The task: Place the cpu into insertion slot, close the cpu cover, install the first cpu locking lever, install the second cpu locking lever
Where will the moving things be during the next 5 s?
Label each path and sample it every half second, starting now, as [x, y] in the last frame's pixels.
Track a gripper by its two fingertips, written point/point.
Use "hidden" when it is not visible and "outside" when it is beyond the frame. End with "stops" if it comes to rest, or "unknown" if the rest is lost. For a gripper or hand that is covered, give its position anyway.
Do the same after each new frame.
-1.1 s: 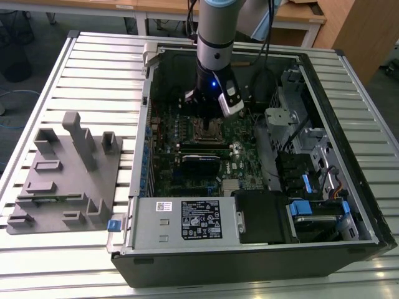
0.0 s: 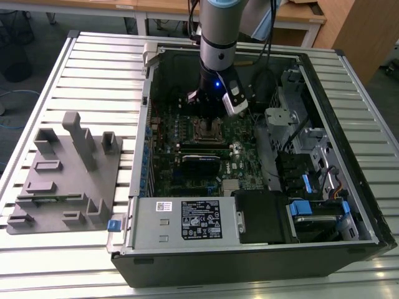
black robot gripper: [207, 130]/[210, 130] [208, 129]/[211, 129] [208, 129]/[211, 128] [209, 127]/[212, 127] [209, 126]/[212, 126] [209, 126]/[212, 125] [209, 125]/[213, 124] stops

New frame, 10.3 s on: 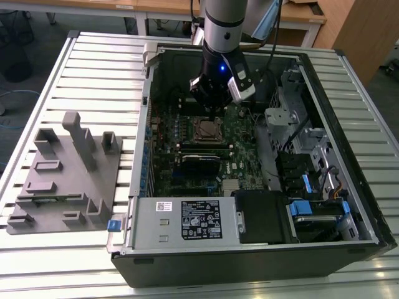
black robot gripper: [210, 121]/[213, 120] [210, 123]/[213, 123] [211, 126]/[214, 125] [211, 128]/[214, 127] [211, 129]/[214, 128] [211, 130]/[214, 129] [211, 131]/[214, 130] [210, 131]/[213, 131] [208, 132]/[211, 131] [206, 133]/[209, 132] [204, 133]/[207, 133]

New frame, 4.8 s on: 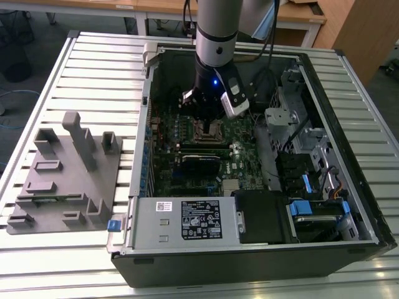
black robot gripper: [204, 133]/[208, 133] [204, 133]/[207, 133] [204, 134]/[207, 134] [203, 136]/[206, 135] [203, 136]/[206, 136] [203, 137]/[206, 136] [202, 138]/[206, 137] [202, 139]/[205, 139] stops

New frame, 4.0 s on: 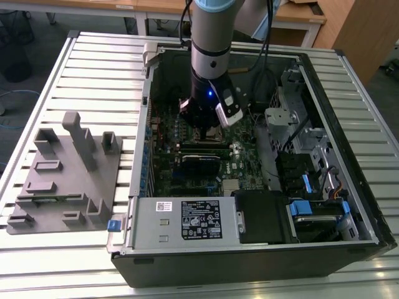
black robot gripper: [201, 140]/[204, 140] [201, 141]/[204, 140] [201, 142]/[204, 141] [200, 142]/[203, 142] [199, 143]/[203, 143] [199, 144]/[202, 143] [198, 145]/[201, 144] [198, 145]/[201, 144] [197, 145]/[200, 144] stops

